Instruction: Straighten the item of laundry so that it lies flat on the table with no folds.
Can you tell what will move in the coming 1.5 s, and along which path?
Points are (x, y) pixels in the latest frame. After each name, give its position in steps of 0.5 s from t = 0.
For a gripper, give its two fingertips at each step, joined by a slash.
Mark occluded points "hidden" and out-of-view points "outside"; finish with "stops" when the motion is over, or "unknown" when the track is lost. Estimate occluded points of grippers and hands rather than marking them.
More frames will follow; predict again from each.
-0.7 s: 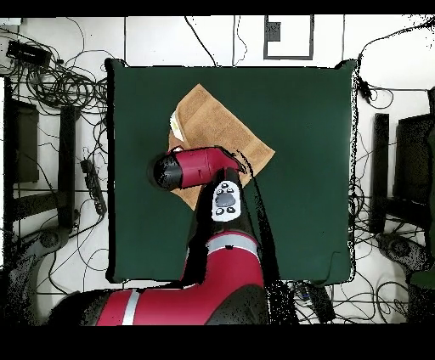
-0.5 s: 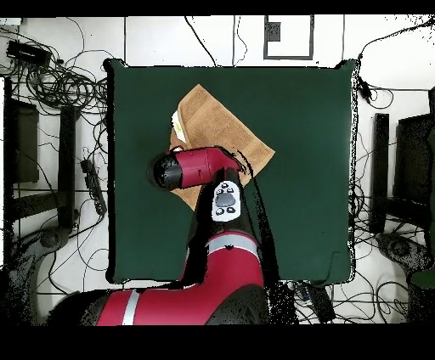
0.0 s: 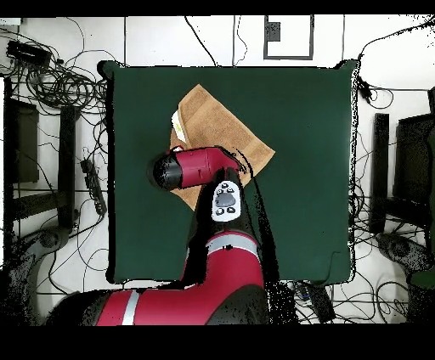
gripper: (193, 159)/(193, 159) (192, 159)/(192, 159) (187, 158)/(187, 158) (181, 157)/(181, 157)

